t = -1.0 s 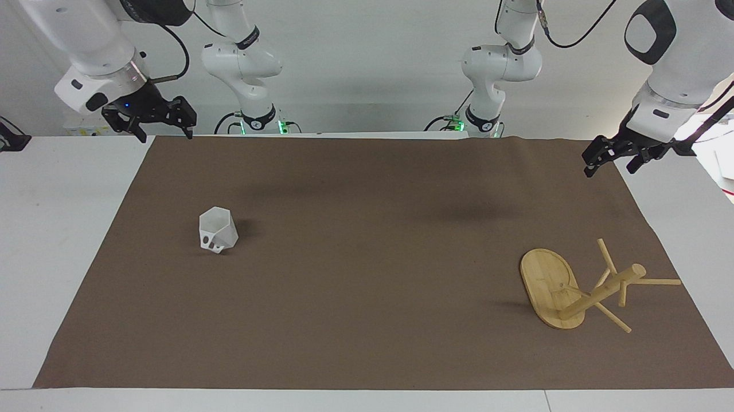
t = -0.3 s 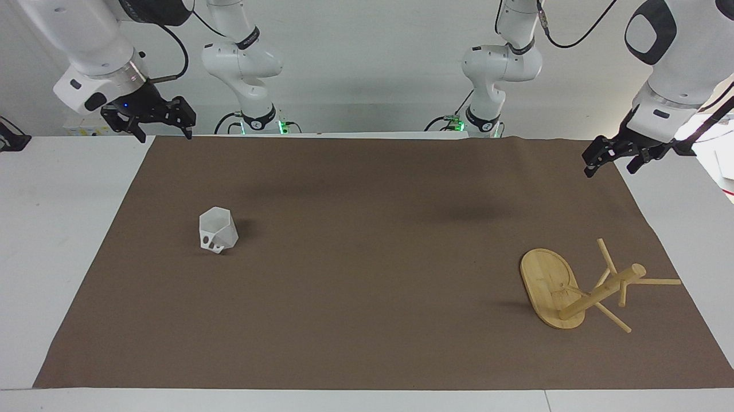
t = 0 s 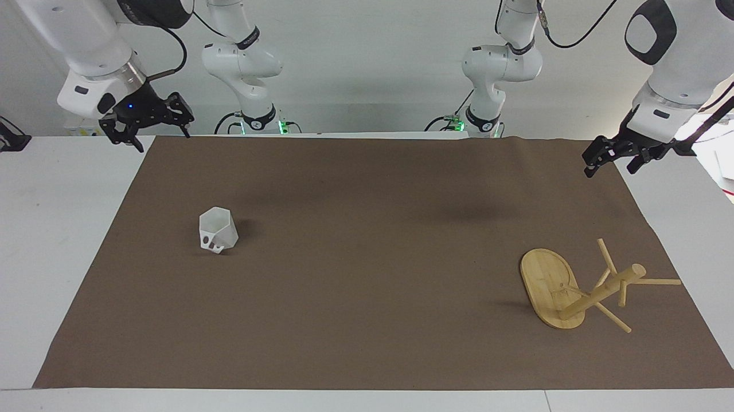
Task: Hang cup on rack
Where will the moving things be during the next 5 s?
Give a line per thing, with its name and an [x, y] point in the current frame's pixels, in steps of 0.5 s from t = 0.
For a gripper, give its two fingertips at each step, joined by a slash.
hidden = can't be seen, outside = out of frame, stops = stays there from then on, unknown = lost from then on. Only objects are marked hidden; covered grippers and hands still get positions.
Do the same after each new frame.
white faceted cup: [218, 230] [218, 230] [218, 230] [218, 230] [218, 230] [218, 230] [220, 229] [226, 228] [277, 228] [373, 216] [397, 211]
robot's left gripper: [591, 173]/[632, 169] [591, 173]/[632, 169] [591, 173]/[632, 169] [591, 173]/[632, 169] [591, 173]/[631, 169] [590, 173]/[630, 169] [589, 173]/[630, 169] [587, 174]/[627, 170] [564, 182]/[603, 177] [474, 218]/[509, 209] [421, 219]/[455, 211]
robot's right gripper: [144, 148]/[186, 135] [136, 191]/[162, 160] [176, 231]/[188, 200] [201, 241]/[211, 213] [207, 242]/[217, 214] [214, 244]/[224, 216] [220, 243]/[229, 216] [235, 241]/[240, 219] [283, 241]/[284, 217] [383, 234]/[384, 208] [407, 223]/[408, 198]

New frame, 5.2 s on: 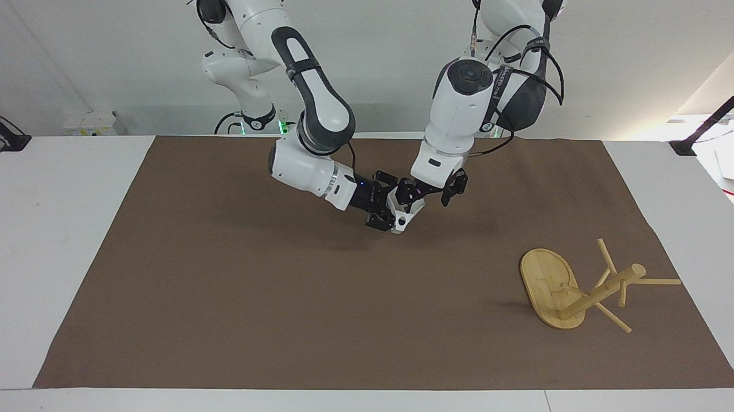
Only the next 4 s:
white faceted cup: [404, 209] [405, 209] [405, 210] [420, 220] [490, 278] [536, 299] [548, 291] [563, 274] [567, 307]
robot's left gripper: [410, 213]/[444, 205] [410, 208]/[434, 203] [419, 205]/[421, 204] [431, 210]/[432, 210] [504, 265]/[505, 264] [541, 280]/[541, 279] [548, 272]/[548, 272] [567, 255]/[567, 254] [574, 252]/[580, 239]
robot's right gripper: [407, 223]/[409, 199] [406, 224]/[409, 199] [406, 224]/[409, 199] [399, 226]/[404, 196] [320, 241]/[324, 210] [211, 245]/[230, 213] [145, 189]/[185, 169] [128, 146]/[173, 141] [127, 139]/[170, 136]

